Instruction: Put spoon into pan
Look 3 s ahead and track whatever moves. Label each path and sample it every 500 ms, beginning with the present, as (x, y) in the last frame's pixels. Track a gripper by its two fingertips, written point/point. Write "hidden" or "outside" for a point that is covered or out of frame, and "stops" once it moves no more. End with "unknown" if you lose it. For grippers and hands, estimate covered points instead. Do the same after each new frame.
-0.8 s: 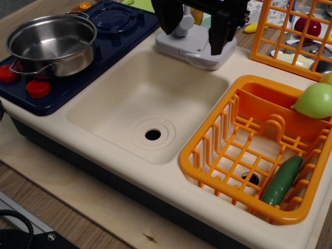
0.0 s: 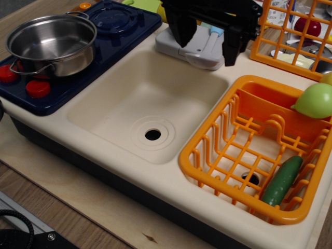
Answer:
gray spoon with blue handle: (209, 47) (208, 46) (206, 45) (205, 45) (213, 46) (199, 53) (142, 53)
black robot gripper: (183, 47)/(229, 65) (177, 56)/(219, 73) (172, 65)/(210, 81) (174, 68)/(209, 82) (183, 73)/(219, 87) (163, 88)/(207, 103) (104, 87)/(151, 105)

